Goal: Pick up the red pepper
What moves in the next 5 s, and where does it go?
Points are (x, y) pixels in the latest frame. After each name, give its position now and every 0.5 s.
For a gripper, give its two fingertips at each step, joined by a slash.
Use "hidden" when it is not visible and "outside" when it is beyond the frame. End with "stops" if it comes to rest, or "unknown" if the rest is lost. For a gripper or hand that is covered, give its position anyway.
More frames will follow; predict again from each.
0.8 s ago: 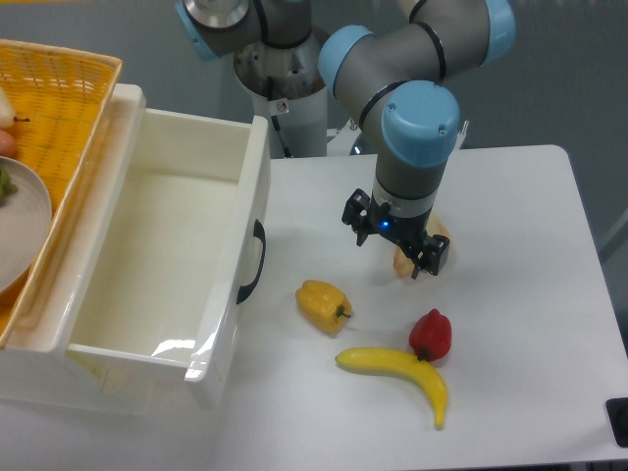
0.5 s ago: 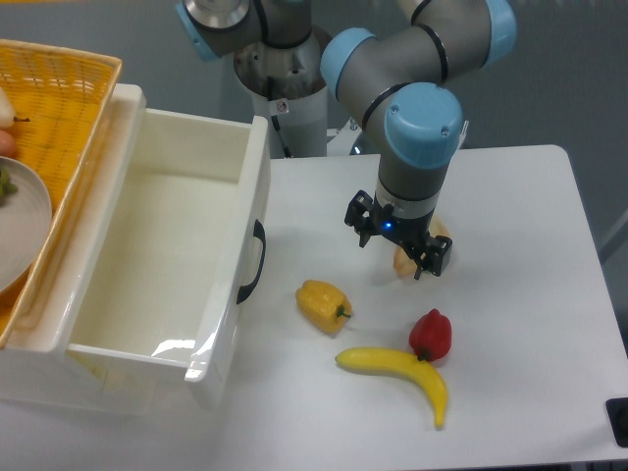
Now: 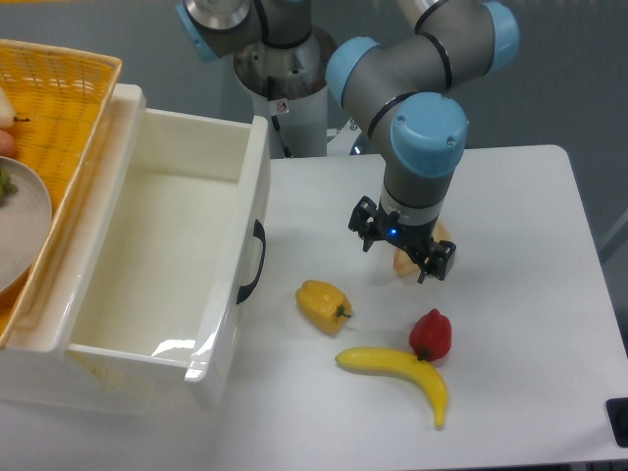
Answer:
red pepper: (431, 336) (431, 336) (431, 336) (431, 336) (431, 336) (431, 336) (431, 336) (431, 336) (430, 340) (422, 335) (411, 314)
gripper: (420, 277)/(369, 248) (425, 280)/(375, 252) (448, 293)/(398, 269) (459, 304)/(407, 281) (459, 329)/(409, 305) (465, 345)/(415, 322) (462, 351)/(414, 328) (460, 351)/(411, 327) (443, 348)/(418, 336) (440, 344)/(420, 334) (417, 321)/(400, 306)

